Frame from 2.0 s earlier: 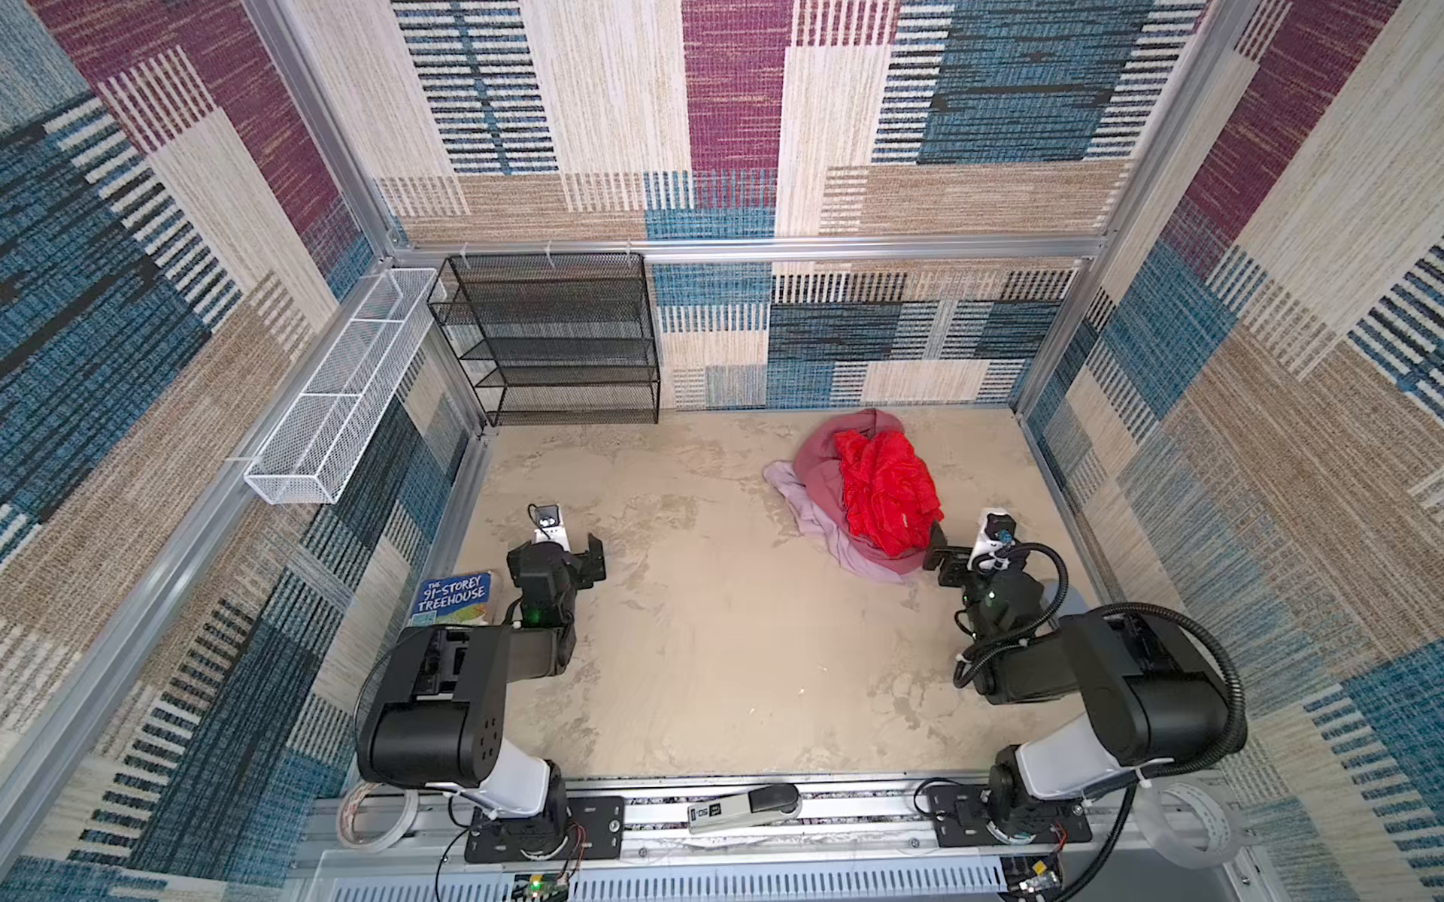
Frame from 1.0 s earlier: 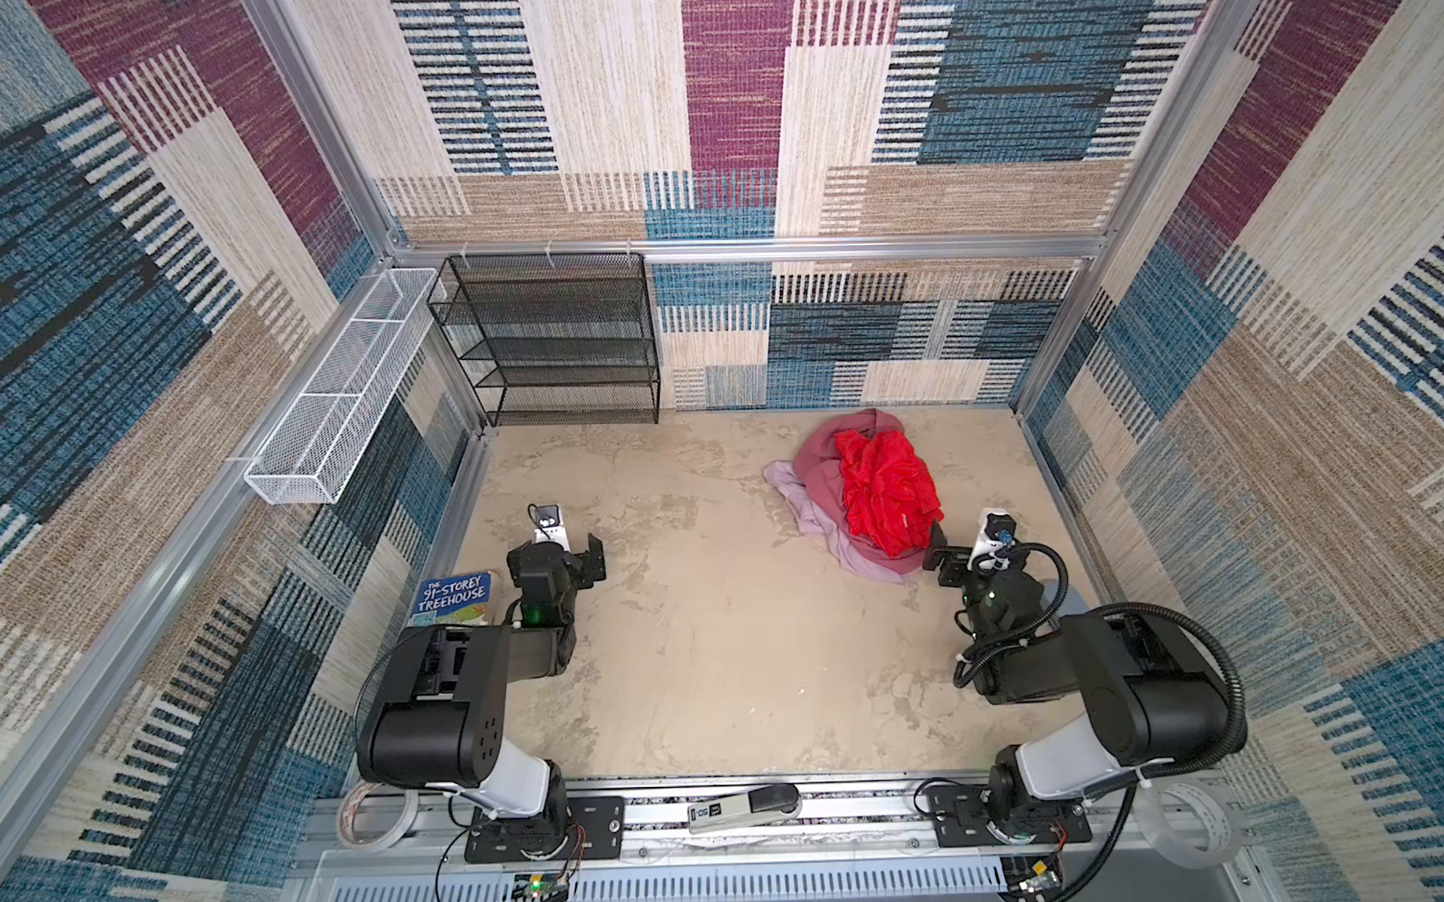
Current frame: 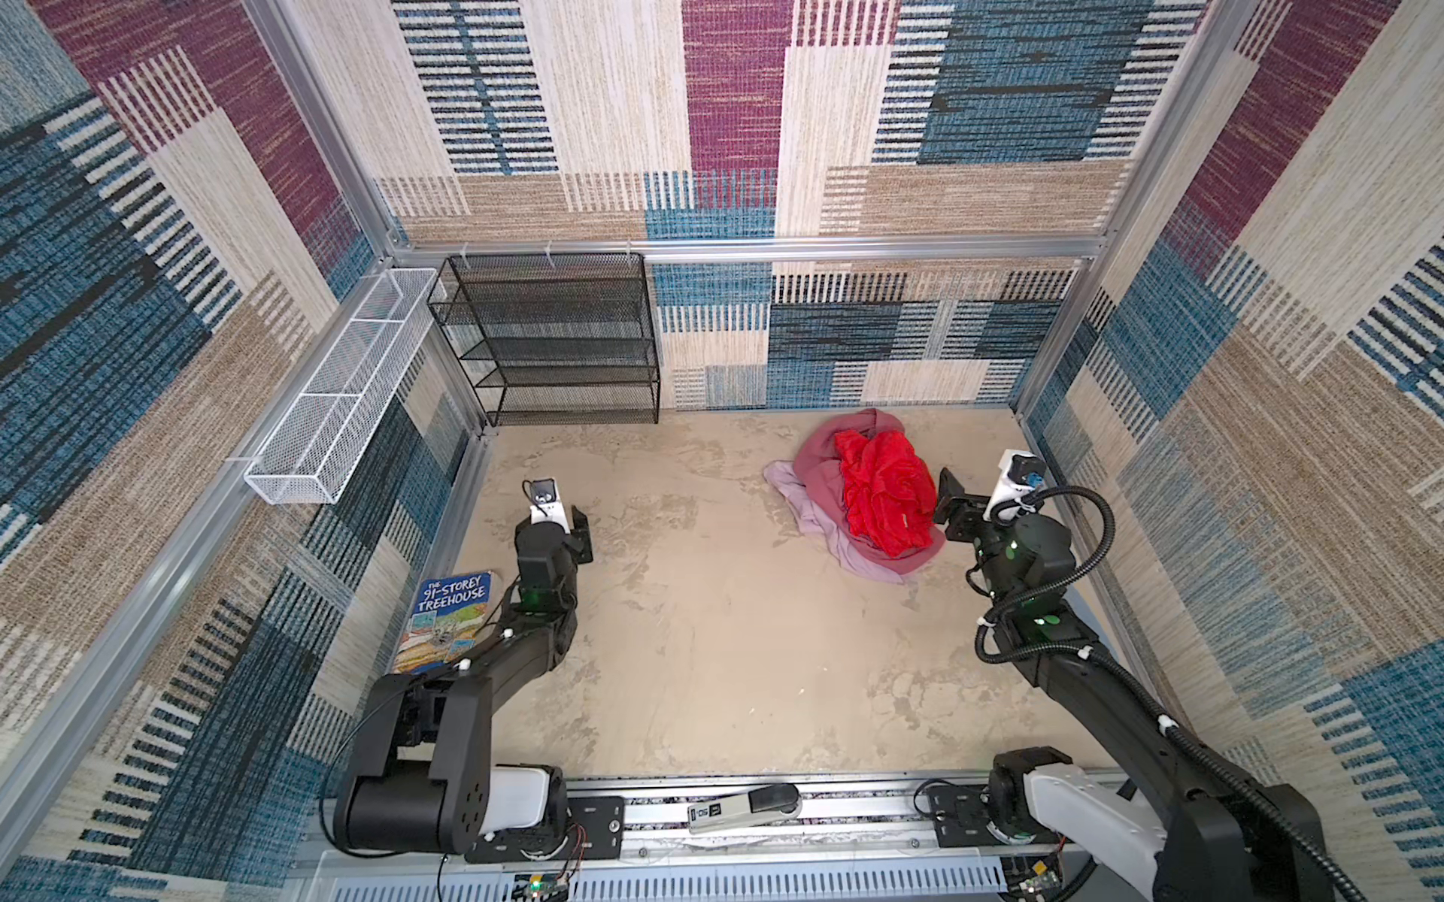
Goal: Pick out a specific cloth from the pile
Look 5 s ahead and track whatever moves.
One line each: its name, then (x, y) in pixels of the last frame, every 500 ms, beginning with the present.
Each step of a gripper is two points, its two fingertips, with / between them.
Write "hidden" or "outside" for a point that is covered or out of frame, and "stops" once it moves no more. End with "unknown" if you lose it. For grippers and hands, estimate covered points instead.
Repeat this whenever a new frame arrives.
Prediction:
light pink cloth: (830, 521) (830, 521) (830, 521) (830, 521) (830, 521) (830, 520) (832, 513) (835, 498) (846, 483) (876, 467) (890, 433)
bright red cloth: (887, 492) (887, 492) (887, 492) (887, 492) (887, 492) (887, 492) (888, 492) (894, 492) (906, 490) (920, 487) (922, 487)
dusty maroon cloth: (860, 487) (860, 487) (860, 487) (860, 487) (860, 487) (861, 487) (867, 487) (875, 487) (887, 486) stops
robot's left gripper: (538, 513)/(572, 509) (579, 497)/(615, 494) (597, 548)/(630, 540) (601, 554)/(634, 546) (593, 560)/(627, 552) (588, 564)/(621, 557) (577, 568)/(612, 560) stops
robot's right gripper: (942, 471)/(997, 477) (843, 521)/(876, 515) (800, 535)/(824, 529) (779, 523)/(802, 518) (792, 515)/(816, 509) (801, 512)/(813, 509) (816, 488)/(819, 488) (843, 450)/(845, 450) (885, 435)/(888, 435) (904, 401)/(907, 402) (912, 354)/(915, 354)

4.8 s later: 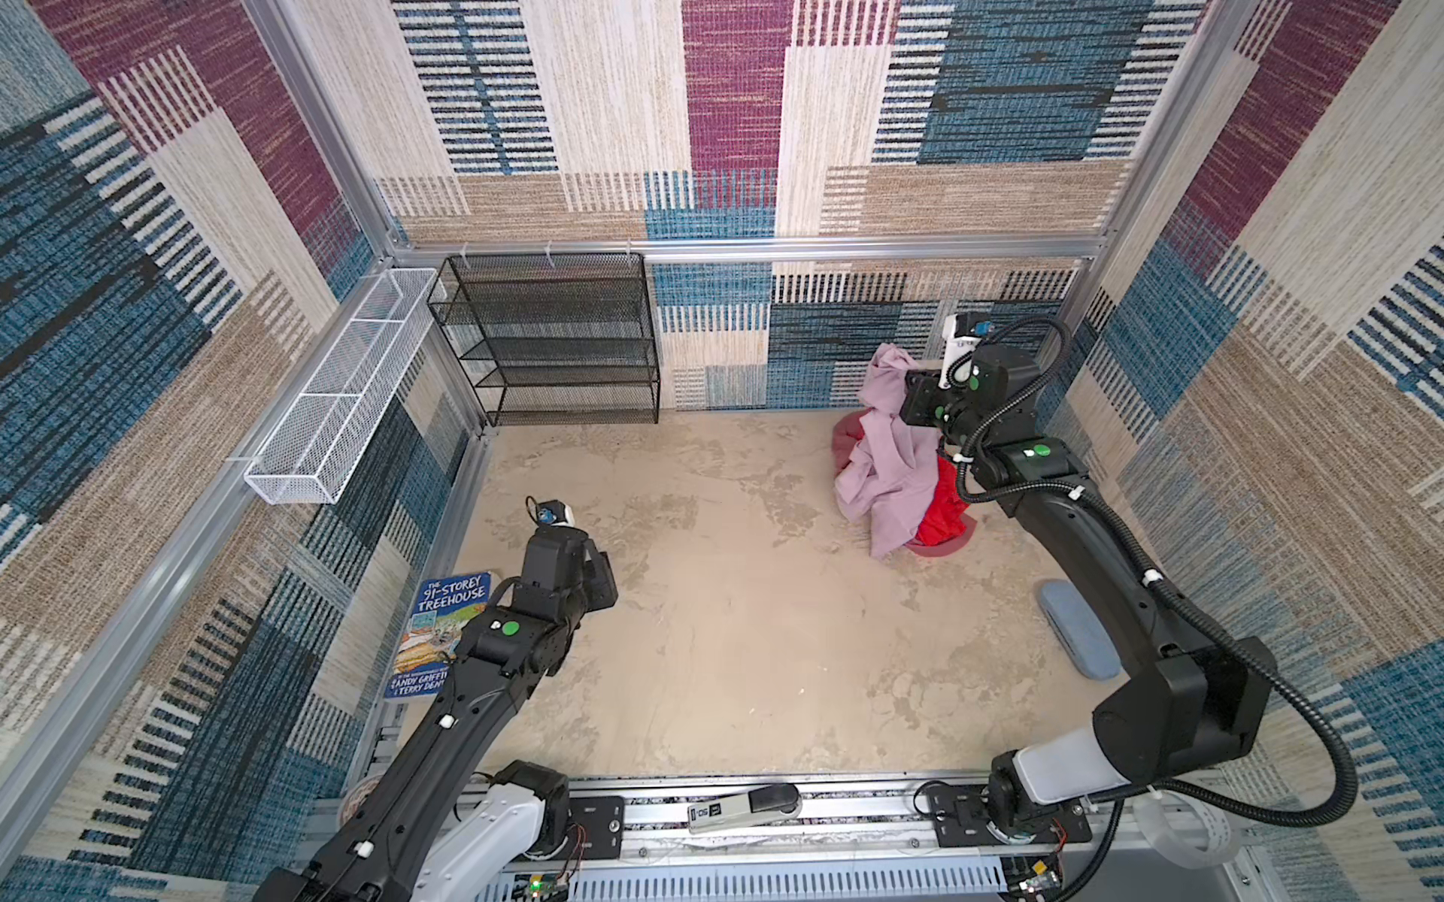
light pink cloth: (889, 451) (891, 406) (817, 400) (748, 414) (671, 467) (604, 536) (583, 542) (590, 527) (608, 526) (624, 521) (629, 517)
robot's left gripper: (572, 571)/(606, 563) (571, 566)/(605, 558) (565, 548)/(601, 540) (537, 557)/(577, 548) (505, 589)/(548, 577) (489, 606)/(533, 593) (486, 613)/(530, 600) (485, 617)/(530, 604) (502, 620)/(544, 607) (545, 615)/(581, 603) (578, 614)/(610, 603)
robot's right gripper: (910, 374)/(913, 374) (909, 320)/(912, 320) (834, 310)/(837, 309) (756, 325)/(759, 324) (663, 395)/(665, 393) (585, 476)/(587, 473) (544, 468)/(546, 465) (599, 455)/(601, 454) (642, 450)/(653, 448) (675, 450)/(704, 445) (716, 477)/(746, 471)

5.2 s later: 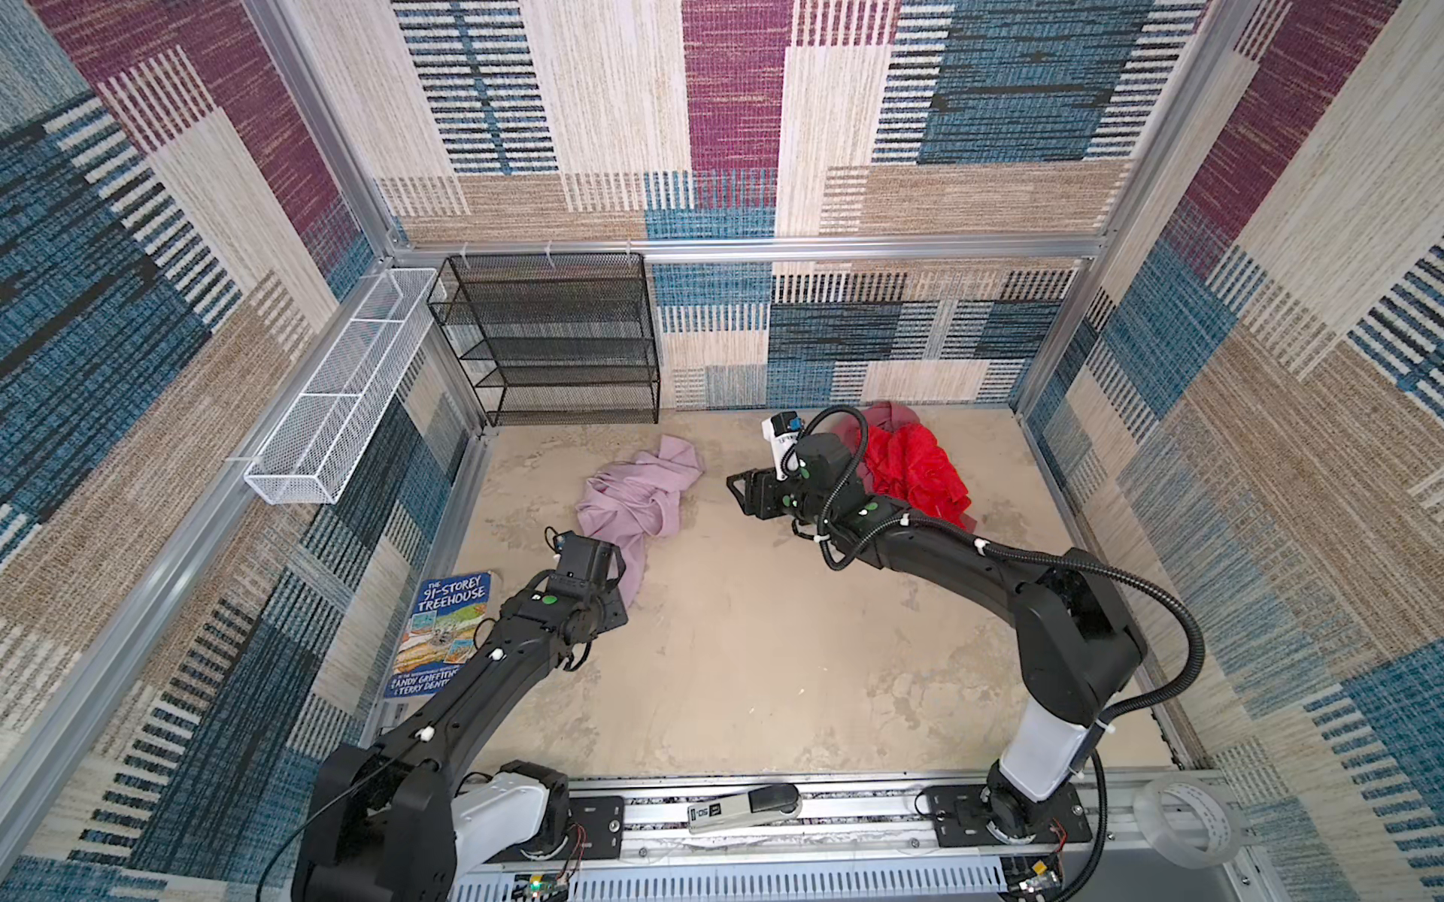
light pink cloth: (629, 516) (632, 514) (632, 514) (632, 510) (610, 560) (601, 573) (597, 576) (596, 575) (598, 571) stops
robot's left gripper: (583, 613)/(614, 602) (594, 617)/(619, 608) (602, 615)/(608, 612) (584, 596)/(585, 595) (543, 617)/(545, 617) (540, 600)/(541, 599) (560, 548)/(562, 547) (598, 508)/(600, 508) (636, 498)/(637, 498) (655, 513)/(656, 512) (636, 485)/(660, 479)
robot's right gripper: (728, 482)/(758, 476) (746, 479)/(777, 474) (749, 476)/(780, 471) (752, 471)/(783, 466) (757, 475)/(788, 471) (768, 481)/(799, 477) (769, 480)/(801, 475) (766, 486)/(797, 481) (771, 489)/(802, 486) (775, 489)/(805, 487) (792, 480)/(824, 481)

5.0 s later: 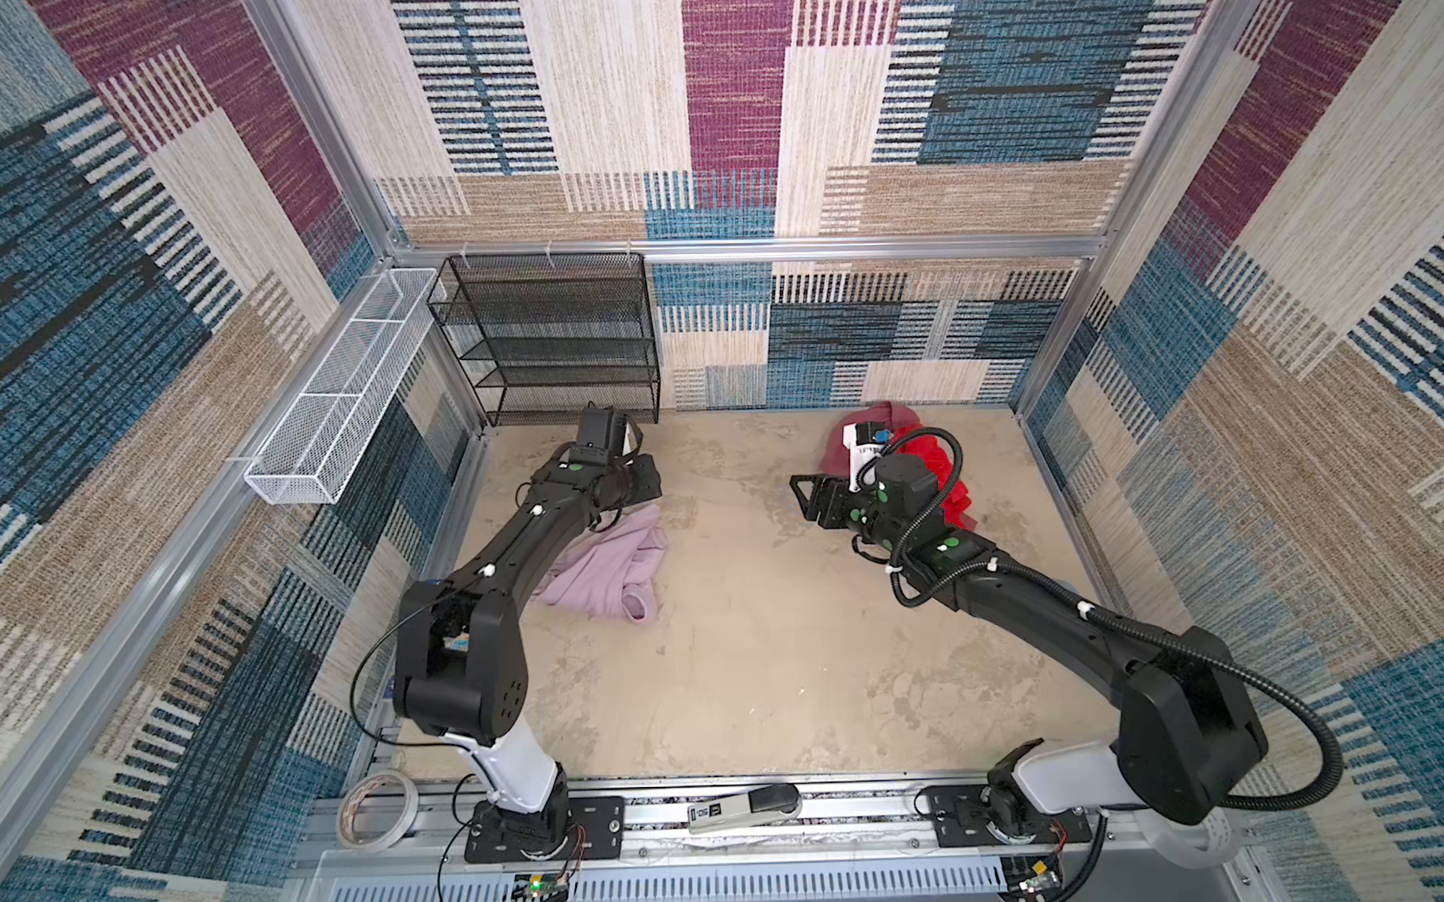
light pink cloth: (605, 564) (608, 566) (612, 566) (613, 566) (614, 566) (614, 566) (614, 566) (614, 566) (612, 564) (583, 531) (560, 515)
robot's left gripper: (636, 485)/(660, 479) (632, 570)/(658, 565) (639, 612)/(661, 609) (651, 593)/(652, 592) (617, 540)/(618, 539) (584, 564)/(585, 563) (573, 562)/(589, 553) (600, 569)/(617, 563) (612, 583)/(627, 577) (580, 543)/(592, 535) (543, 518)/(554, 510)
robot's right gripper: (792, 480)/(824, 481) (806, 490)/(838, 492) (806, 497)/(838, 499) (803, 500)/(835, 502) (796, 499)/(828, 500) (787, 489)/(819, 489) (790, 488)/(822, 488) (792, 493)/(824, 493) (783, 480)/(815, 480) (773, 469)/(805, 469) (761, 449)/(793, 447)

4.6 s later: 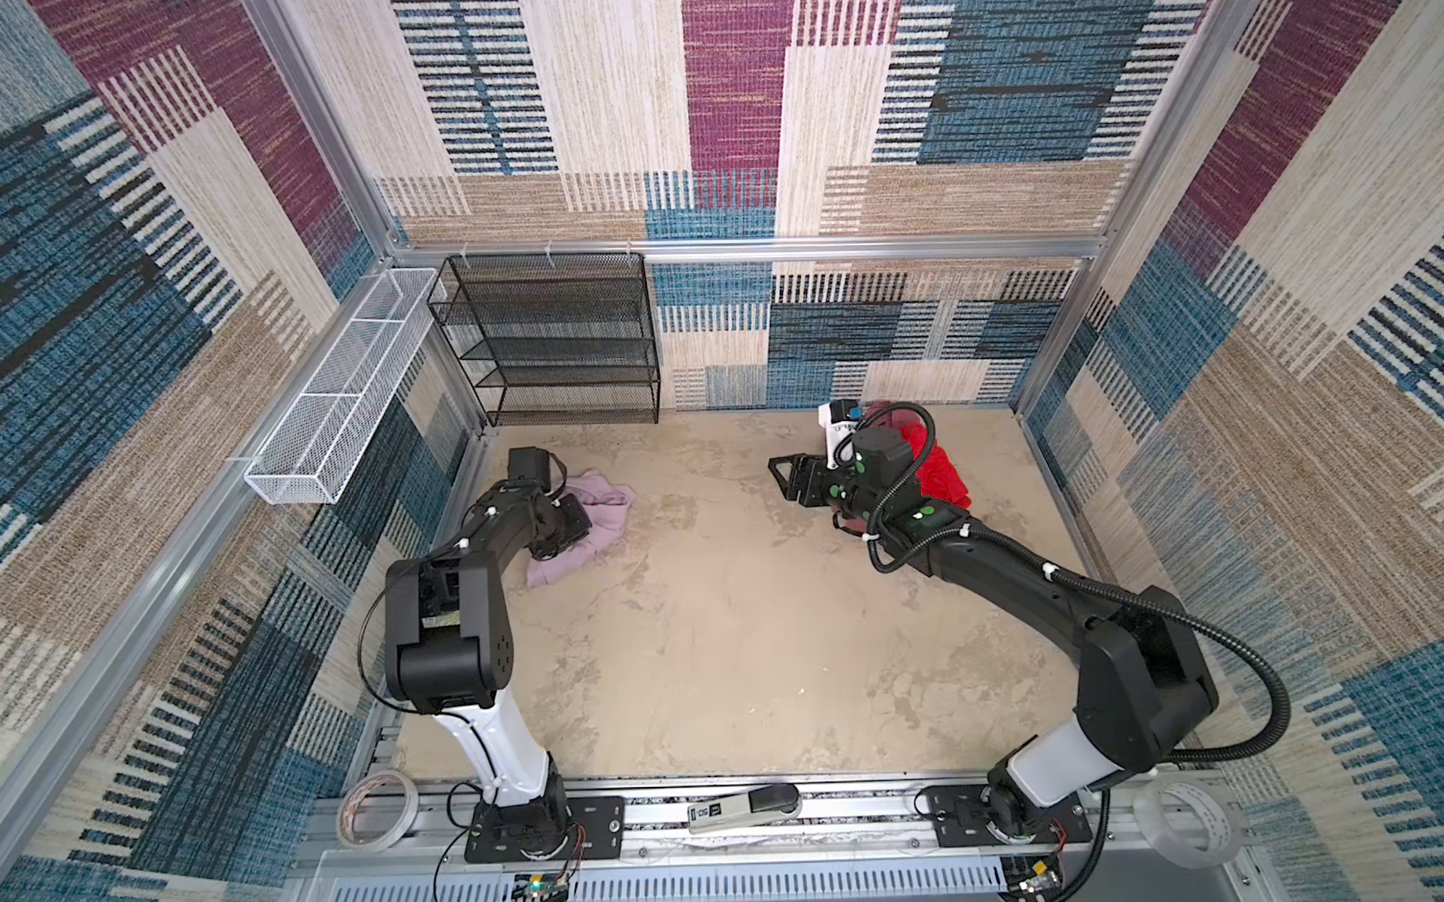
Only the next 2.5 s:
light pink cloth: (575, 523) (556, 513) (545, 506) stops
robot's left gripper: (573, 537)/(585, 529) (544, 513)/(555, 504) (572, 490)/(589, 480) (538, 547)/(579, 530) (522, 563)/(566, 554) (545, 548)/(586, 543)
robot's right gripper: (771, 463)/(802, 463) (760, 449)/(792, 447) (807, 438)/(846, 436) (912, 494)/(965, 501) (947, 530)/(1005, 541) (938, 525)/(996, 530)

